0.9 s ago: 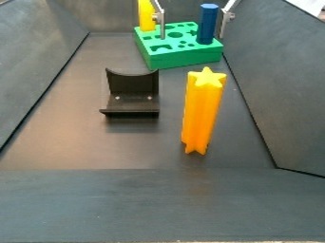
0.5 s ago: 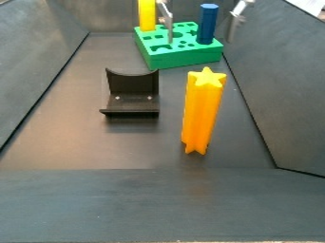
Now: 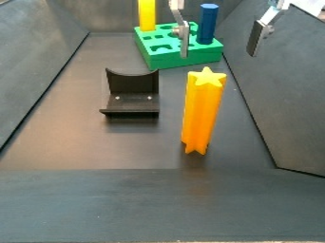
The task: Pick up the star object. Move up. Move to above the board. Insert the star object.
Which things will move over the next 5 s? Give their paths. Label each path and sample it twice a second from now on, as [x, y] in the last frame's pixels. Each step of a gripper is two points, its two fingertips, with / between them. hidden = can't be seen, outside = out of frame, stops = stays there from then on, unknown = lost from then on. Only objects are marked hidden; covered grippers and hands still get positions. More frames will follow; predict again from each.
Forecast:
orange star-shaped peg: [202, 111] [202, 111] [202, 110] [199, 109] [200, 103] [201, 93] [210, 77] [231, 52] [242, 29] [229, 13] [209, 5]
gripper: [187, 55]/[246, 54] [182, 68]/[239, 67] [179, 96]/[231, 94] [192, 96]/[215, 95] [192, 94]/[215, 94] [192, 88]/[216, 87] [200, 64]/[226, 64] [229, 25]/[260, 28] outside outside outside

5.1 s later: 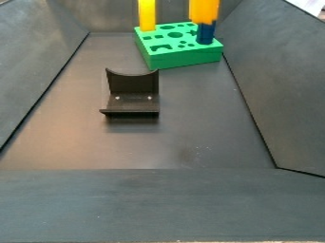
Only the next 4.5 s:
orange star-shaped peg: [205, 4] [191, 2] [193, 1] [195, 1] [197, 1] [197, 1] [196, 2] [197, 5] [197, 10] [194, 13]

